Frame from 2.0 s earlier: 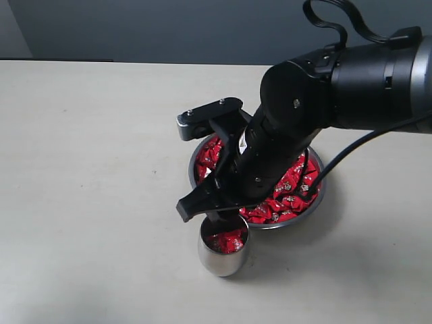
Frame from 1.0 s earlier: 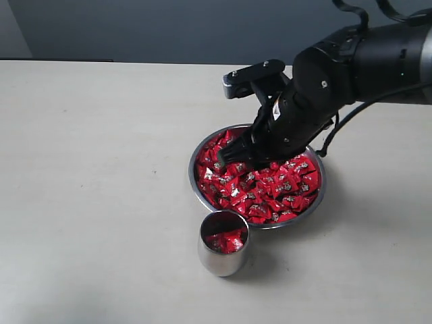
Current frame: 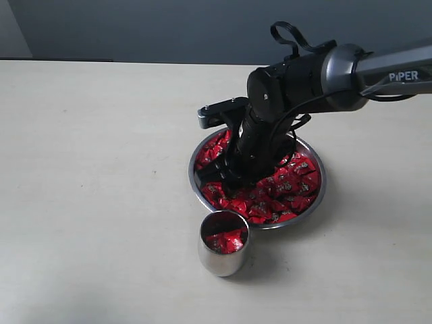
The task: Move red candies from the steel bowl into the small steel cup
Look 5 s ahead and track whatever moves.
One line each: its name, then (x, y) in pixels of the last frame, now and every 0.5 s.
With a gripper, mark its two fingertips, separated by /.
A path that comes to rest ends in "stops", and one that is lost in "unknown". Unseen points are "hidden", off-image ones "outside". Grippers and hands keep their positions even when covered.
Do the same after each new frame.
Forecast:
red wrapped candy: (236, 193) (242, 172) (248, 151) hidden (219, 227) (221, 232) (222, 237) (225, 241) stops
robot's right gripper: (224, 194)/(244, 186) (230, 193)/(238, 189) (240, 154)/(248, 150) (228, 167)/(237, 163) (202, 208)/(212, 203) (205, 224)/(215, 218) (206, 223)/(215, 218) (200, 229)/(223, 216) (216, 180)/(239, 166) (253, 114)/(278, 105) (247, 115)/(268, 109)

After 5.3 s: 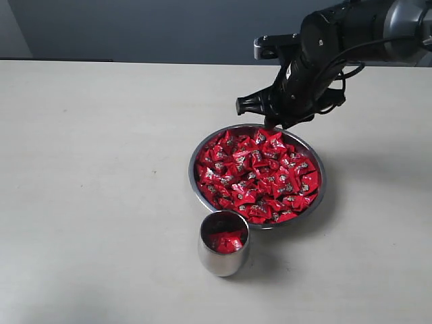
red wrapped candy: (259, 159) (259, 159) (259, 160) (259, 162) (260, 159) (263, 141) (279, 154) (255, 201) (227, 226) (220, 234) (217, 238)
robot's right gripper: (264, 128)/(282, 126) (256, 157)/(272, 155) (242, 150)/(264, 147) (245, 164)/(264, 161) (249, 163)/(260, 161) (255, 134)/(266, 131) (271, 153)/(283, 151) (234, 184)/(248, 180) (206, 220)/(219, 213) (200, 223)/(224, 211) (228, 150)/(251, 142)

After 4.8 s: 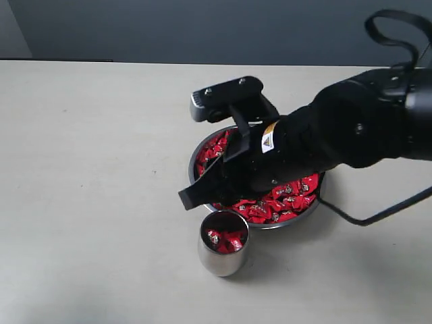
red wrapped candy: (218, 155) (218, 155) (218, 155) (218, 155) (218, 155) (218, 155) (218, 155) (215, 163) (215, 160) (241, 145) hidden
robot's right gripper: (198, 199)/(221, 188) (270, 123)/(293, 120) (241, 105)/(261, 101) (228, 147)/(246, 143) (227, 154)/(245, 151) (215, 132)/(233, 130) (209, 152)/(227, 151) (202, 168)/(220, 165) (206, 165)/(216, 163) (244, 135)/(254, 132) (267, 154)/(279, 152)

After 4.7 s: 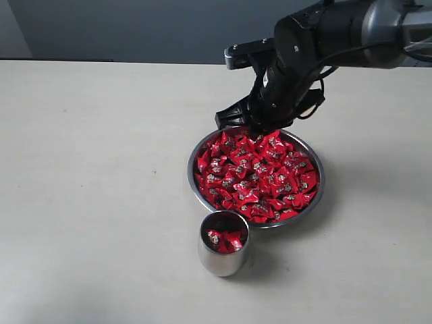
red wrapped candy: (254, 138) hidden (227, 227) (227, 229) (228, 232) (229, 228) (229, 224) stops
robot's right gripper: (250, 134)/(261, 131) (266, 174)/(278, 171) (215, 208)/(227, 203) (217, 221)/(229, 215) (213, 223)/(233, 213) (215, 221)/(236, 211) (213, 200)/(234, 189) (210, 191)/(231, 181) (218, 185)/(238, 175) (273, 145)/(294, 141) (273, 160)/(292, 156)

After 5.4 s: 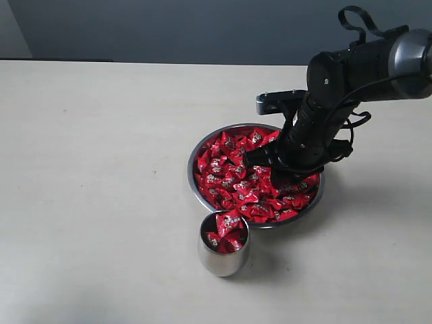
red wrapped candy: (286, 186) (286, 186) (286, 188) (287, 190) (287, 178) (291, 161) hidden hidden hidden (224, 228) (223, 232)
robot's right gripper: (271, 184)/(290, 181) (273, 185)/(293, 184) (273, 194)/(299, 191) (278, 193)/(293, 191) (281, 184)/(291, 183) (283, 152)/(294, 151) (256, 169)/(266, 165) (221, 193)/(232, 187) (222, 211)/(232, 203) (218, 216)/(228, 208) (221, 227)/(231, 219)

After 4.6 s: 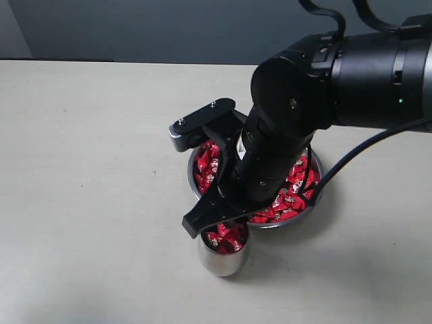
red wrapped candy: (224, 228) (223, 233) (223, 236) (222, 237) (222, 236) (221, 234) (221, 230) stops
robot's right gripper: (221, 222)/(231, 214) (221, 227)/(231, 219) (216, 232)/(225, 224) (211, 235)/(227, 222) (205, 239)/(232, 215) (204, 234)/(233, 208) (202, 226)/(232, 200) (247, 123)/(272, 108) (326, 65)/(326, 65) (338, 83)/(338, 83) (273, 130)/(295, 128)

